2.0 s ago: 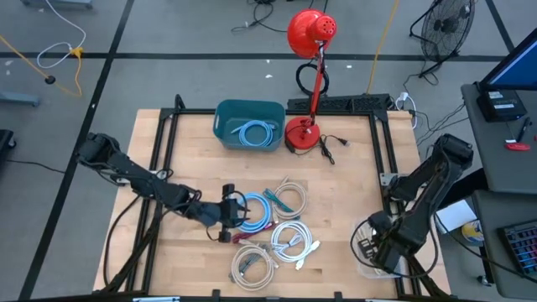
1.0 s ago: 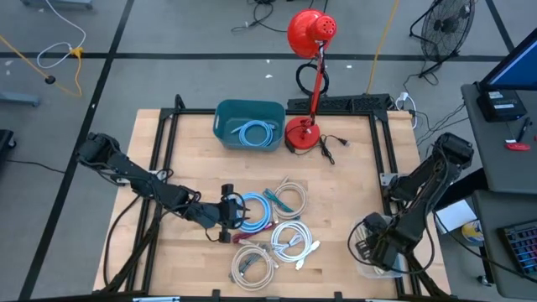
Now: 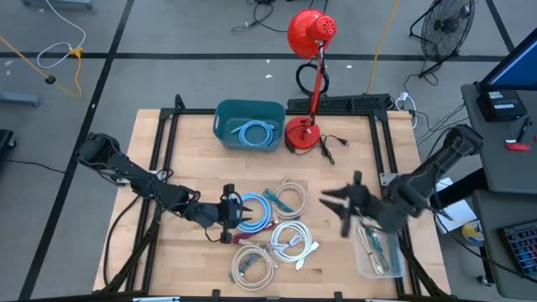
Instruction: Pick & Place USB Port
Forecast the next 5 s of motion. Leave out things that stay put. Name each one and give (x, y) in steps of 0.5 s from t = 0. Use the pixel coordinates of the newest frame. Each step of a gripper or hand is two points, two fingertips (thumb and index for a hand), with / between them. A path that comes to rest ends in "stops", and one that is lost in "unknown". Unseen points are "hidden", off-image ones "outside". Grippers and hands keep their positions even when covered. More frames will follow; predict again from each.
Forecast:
blue coiled cable: (252, 212) (252, 212) (252, 212) (252, 212) (252, 212) (252, 212) (252, 212) (252, 213) (252, 213) (235, 206) (233, 212)
robot's left gripper: (253, 211)/(252, 218) (251, 216)/(250, 224) (238, 194)/(240, 199) (227, 206)/(230, 210) (256, 225)/(255, 229) (271, 201)/(271, 208) (252, 194)/(253, 202) (244, 185)/(246, 197) (241, 190)/(245, 201) (236, 188)/(236, 189) (242, 193)/(242, 195)
robot's right gripper: (319, 199)/(321, 193) (297, 185)/(299, 180) (291, 190)/(292, 185) (289, 192)/(290, 186) (289, 192)/(290, 187) (291, 193)/(292, 188) stops

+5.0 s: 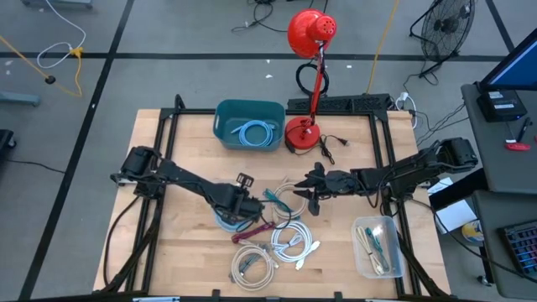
blue coiled cable: (233, 212) (236, 210) (237, 209) (238, 209) (231, 211) (225, 199) stops
robot's left gripper: (242, 193)/(242, 195) (245, 186)/(243, 194) (224, 198)/(231, 209) (221, 202)/(229, 211) (222, 204)/(223, 206) (215, 188)/(216, 189) (220, 181)/(223, 188) (232, 178)/(232, 189) (228, 182)/(227, 193) (227, 181)/(226, 191) (229, 183)/(229, 189)

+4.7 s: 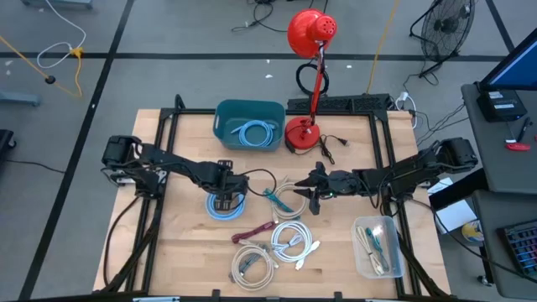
blue coiled cable: (226, 201) (224, 200) (223, 199) (222, 199) (224, 200) (229, 187) (236, 158) (238, 127) (253, 115) (256, 117) (258, 126)
human hand: outside outside outside outside outside outside outside outside (219, 291)/(222, 279) (220, 288)/(228, 275) (224, 290)/(233, 278)
robot's left gripper: (229, 182)/(229, 192) (226, 181)/(225, 188) (227, 180)/(226, 193) (228, 177)/(227, 190) (227, 184)/(226, 189) (225, 173)/(225, 176) (237, 138)/(238, 141) (240, 106)/(241, 109) (253, 97)/(254, 100) (254, 102)/(254, 105) (257, 112)/(258, 115)

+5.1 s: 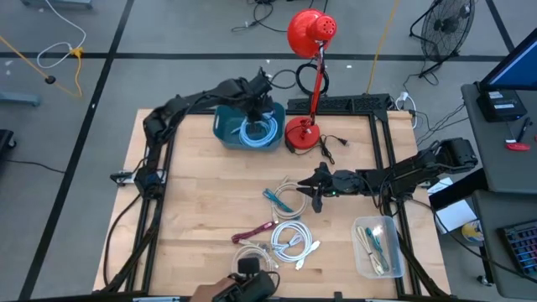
robot's left gripper: (258, 115)/(258, 117) (262, 117)/(262, 119) (259, 120)/(259, 123) (256, 116)/(257, 123) (254, 98)/(256, 107) (260, 144)/(259, 154) (250, 205)/(247, 216) (249, 218)/(249, 229) (252, 224)/(252, 234) (252, 227)/(252, 237) (250, 229)/(250, 238)

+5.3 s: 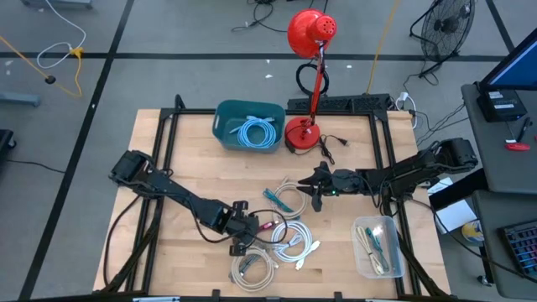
maroon USB cable: (253, 232) (253, 232) (254, 231) (258, 218) (265, 189) (273, 177) (275, 180) (276, 183) (278, 185) (280, 187) (282, 190)
robot's left gripper: (250, 232)/(250, 232) (251, 228)/(251, 236) (250, 227)/(250, 237) (254, 221)/(254, 222) (259, 179)/(260, 179) (277, 177)/(277, 178) (277, 179)/(277, 180) (272, 185)/(272, 186) (274, 185)/(275, 186) (275, 188)/(275, 188) (264, 184)/(265, 189)
robot's right gripper: (296, 186)/(298, 182) (296, 186)/(298, 182) (297, 186)/(298, 182) (296, 186)/(298, 182) (292, 185)/(292, 180) (285, 191)/(283, 179) (278, 192)/(277, 181) (278, 192)/(277, 181) (278, 191)/(277, 181) (277, 188)/(277, 184) (279, 188)/(279, 187)

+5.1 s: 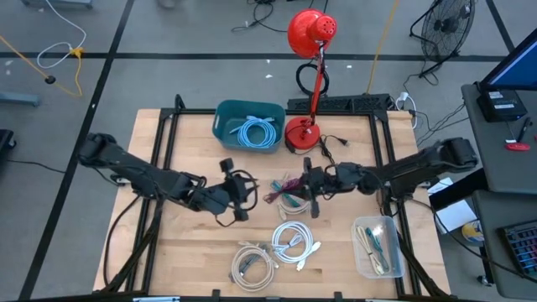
maroon USB cable: (283, 190) (328, 210) (362, 231) (374, 242) (374, 248) (372, 250) (369, 252) stops
robot's left gripper: (259, 180)/(260, 185) (247, 170)/(249, 175) (247, 171)/(249, 176) (247, 172)/(250, 177) (247, 172)/(249, 177) (247, 173)/(250, 178) stops
robot's right gripper: (282, 189)/(282, 188) (333, 203)/(333, 203) (361, 236)/(361, 235) (373, 241)/(374, 241) (374, 242)/(375, 241) (370, 246)/(371, 246) (368, 248)/(372, 246) (352, 233)/(354, 230) (338, 191)/(340, 183) (307, 189)/(308, 182) (298, 224)/(296, 216)

